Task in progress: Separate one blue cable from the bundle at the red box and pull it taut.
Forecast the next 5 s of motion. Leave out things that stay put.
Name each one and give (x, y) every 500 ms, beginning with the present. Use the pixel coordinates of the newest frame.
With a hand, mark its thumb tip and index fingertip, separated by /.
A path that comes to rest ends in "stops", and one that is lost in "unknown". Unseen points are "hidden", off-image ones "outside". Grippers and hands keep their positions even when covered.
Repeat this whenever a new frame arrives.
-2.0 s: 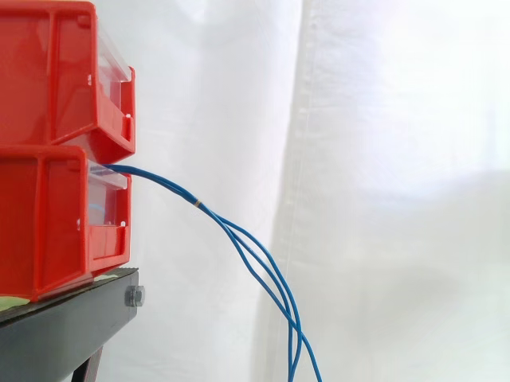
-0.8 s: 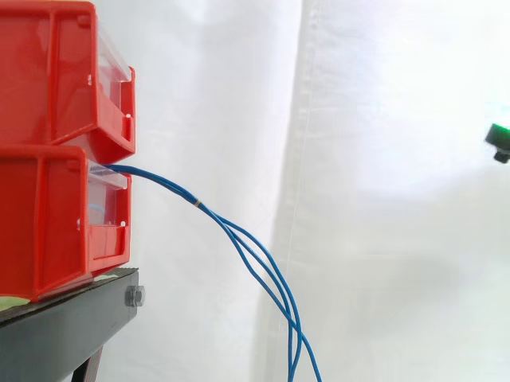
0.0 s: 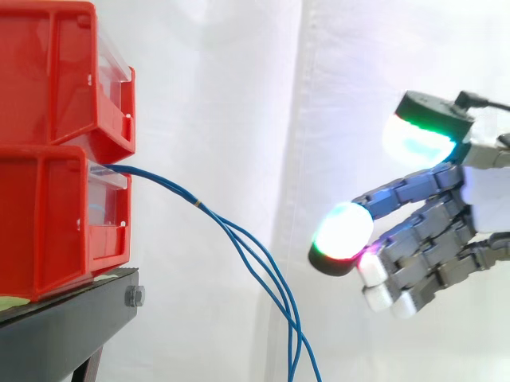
blue cable bundle: (241, 238) (241, 238) (241, 238) (242, 237) (243, 237) (243, 236) (243, 236) (247, 234) (252, 232) (243, 236) (248, 234)
five-fingered robot hand: (403, 149)/(337, 228) (360, 175)/(298, 249) (258, 196)/(194, 268) (253, 191)/(192, 258) (248, 187)/(189, 248) (244, 185)/(188, 241) (247, 193)/(193, 247) (250, 189)/(195, 241) (252, 181)/(196, 232) (253, 207)/(200, 255) (251, 199)/(199, 243)

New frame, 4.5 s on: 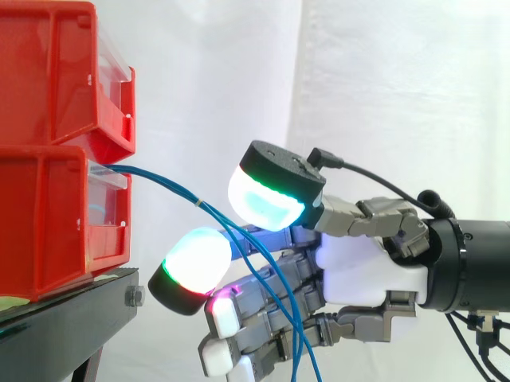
blue cable bundle: (243, 236) (248, 234) (253, 232) (251, 233) (247, 235) (247, 234) (254, 231) (251, 232) (251, 233) (252, 232) (244, 234)
five-fingered robot hand: (253, 207)/(200, 255) (251, 199)/(199, 243) (250, 192)/(198, 231) (250, 194)/(199, 233) (252, 198)/(201, 238) (252, 199)/(203, 238) (251, 197)/(207, 231) (250, 201)/(210, 234) (247, 197)/(208, 231) (246, 183)/(198, 225) (236, 187)/(179, 237)

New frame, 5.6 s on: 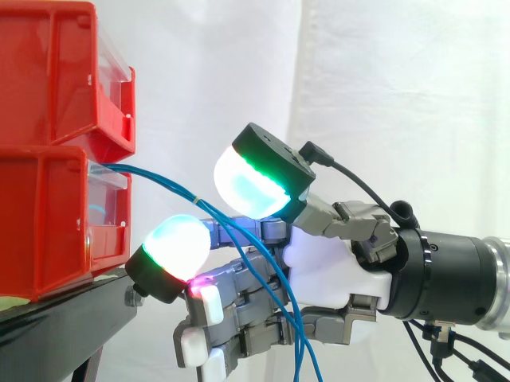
blue cable bundle: (242, 235) (242, 235) (242, 235) (244, 235) (247, 234) (252, 232) (246, 235) (249, 234) (256, 229) (256, 232) (260, 232)
five-fingered robot hand: (238, 192)/(180, 241) (246, 202)/(186, 234) (249, 199)/(189, 232) (249, 203)/(193, 232) (245, 208)/(196, 228) (239, 202)/(200, 227) (245, 211)/(204, 229) (255, 214)/(207, 225) (254, 197)/(209, 225) (251, 205)/(218, 227) (268, 217)/(220, 226)

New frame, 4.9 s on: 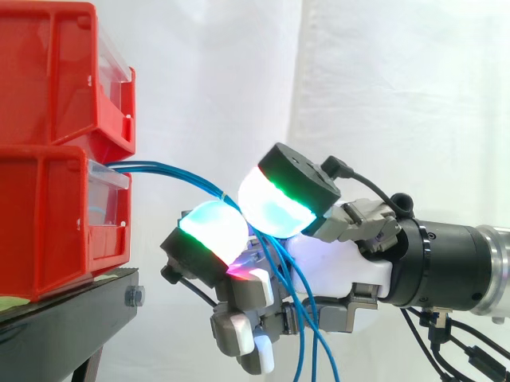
blue cable bundle: (258, 232) (264, 231) (268, 228) (268, 228) (262, 232) (267, 229) (278, 228) (279, 228) (279, 228) (280, 228) (269, 232)
five-fingered robot hand: (262, 213)/(221, 225) (266, 211)/(222, 225) (254, 194)/(225, 224) (251, 196)/(227, 224) (267, 220)/(229, 229) (253, 183)/(233, 231) (258, 194)/(243, 226) (273, 204)/(243, 224) (266, 197)/(238, 225) (252, 185)/(232, 228) (266, 183)/(227, 236)

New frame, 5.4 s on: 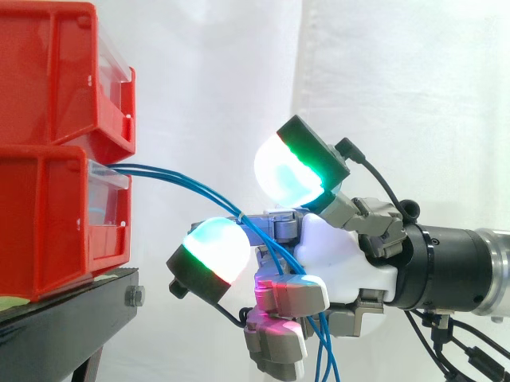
blue cable bundle: (261, 235) (255, 238) (264, 236) (266, 236) (267, 236) (268, 234) (275, 233) (275, 234) (275, 232) (278, 228) (279, 228)
five-fingered robot hand: (277, 181)/(223, 242) (277, 194)/(219, 250) (279, 193)/(222, 249) (275, 195)/(224, 247) (273, 191)/(223, 244) (269, 194)/(223, 234) (267, 184)/(225, 230) (265, 202)/(227, 229) (282, 216)/(235, 228) (272, 202)/(240, 228) (279, 200)/(244, 227)

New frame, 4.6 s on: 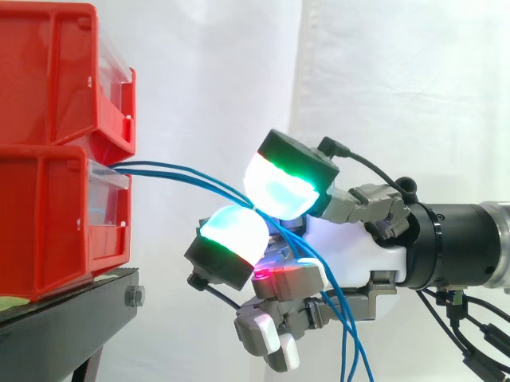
blue cable bundle: (278, 228) (279, 228) (282, 227) (281, 228) (278, 228) (280, 227) (283, 228) (286, 227) (292, 223) stops
five-fingered robot hand: (269, 197)/(241, 228) (282, 201)/(245, 227) (260, 187)/(246, 226) (271, 181)/(251, 230) (272, 171)/(251, 233) (265, 195)/(247, 227) (280, 208)/(250, 227) (263, 195)/(251, 226) (260, 185)/(255, 222) (264, 172)/(258, 219) (266, 158)/(260, 218)

